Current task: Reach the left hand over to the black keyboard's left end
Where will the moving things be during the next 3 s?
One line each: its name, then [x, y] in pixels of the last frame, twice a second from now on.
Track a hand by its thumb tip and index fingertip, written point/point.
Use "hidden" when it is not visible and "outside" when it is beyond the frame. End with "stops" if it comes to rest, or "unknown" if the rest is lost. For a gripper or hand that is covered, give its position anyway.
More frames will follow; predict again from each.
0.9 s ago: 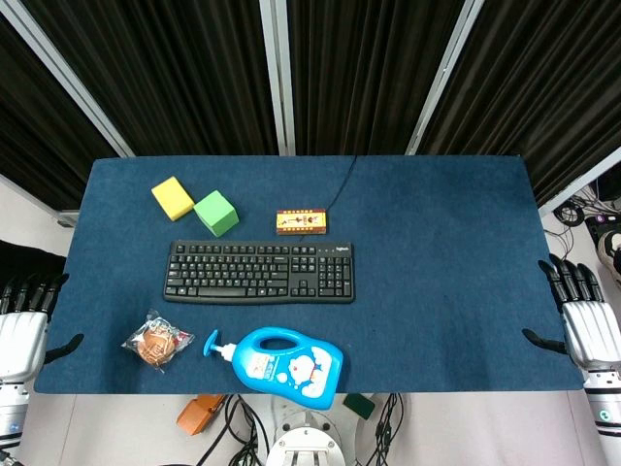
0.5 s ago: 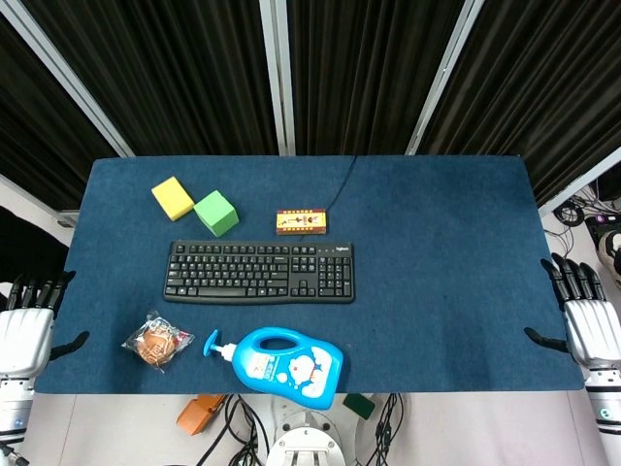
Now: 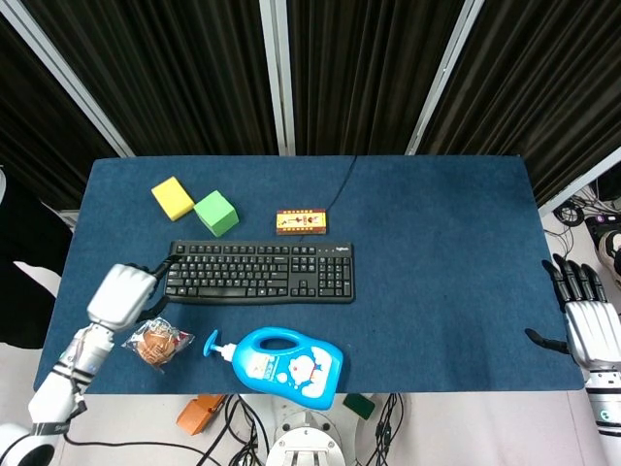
left robot hand: [167, 297]/[181, 255] [222, 289]/[241, 260] [232, 292]/[249, 267] [235, 295]/[248, 273] [202, 300]/[209, 272] [157, 307]/[156, 268] [111, 315]/[103, 264]
right robot hand: [526, 330]/[542, 260] [532, 334]/[552, 264] [534, 336]/[555, 267] stops

